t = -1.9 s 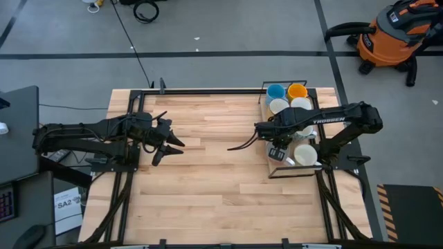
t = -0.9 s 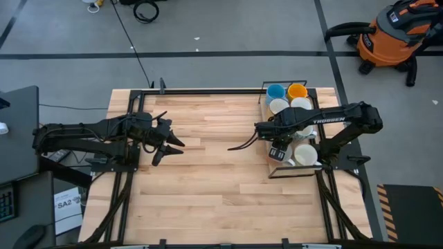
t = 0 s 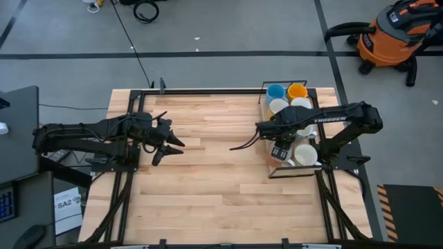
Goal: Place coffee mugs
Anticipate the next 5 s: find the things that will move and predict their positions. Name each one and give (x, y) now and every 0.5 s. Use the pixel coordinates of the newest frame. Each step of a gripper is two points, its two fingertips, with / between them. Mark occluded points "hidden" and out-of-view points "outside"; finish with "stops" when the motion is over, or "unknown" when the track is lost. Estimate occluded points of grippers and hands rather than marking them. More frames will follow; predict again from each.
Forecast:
robot's right gripper: (284, 146)/(286, 141) (280, 143)/(282, 137) (248, 146)/(249, 141) (258, 155)/(260, 150) (267, 155)/(269, 150) (257, 155)/(259, 150) (242, 155)/(242, 149) (266, 134)/(265, 128) (286, 130)/(285, 124) (291, 133)/(290, 128) (294, 134)/(293, 128)

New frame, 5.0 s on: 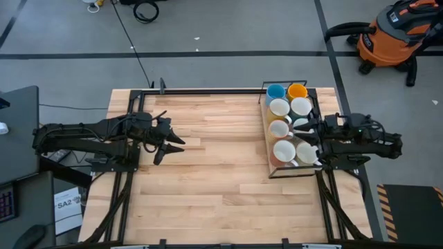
robot's left gripper: (185, 144)/(184, 150) (185, 144)/(184, 150) (185, 144)/(184, 150) (185, 144)/(184, 150) (185, 144)/(184, 150) (181, 140)/(179, 147) (154, 142)/(151, 150) (159, 147)/(156, 154) (168, 153)/(165, 160) (172, 156)/(169, 162) (173, 156)/(170, 162)
robot's right gripper: (294, 134)/(293, 128) (284, 138)/(283, 133) (277, 138)/(277, 133) stops

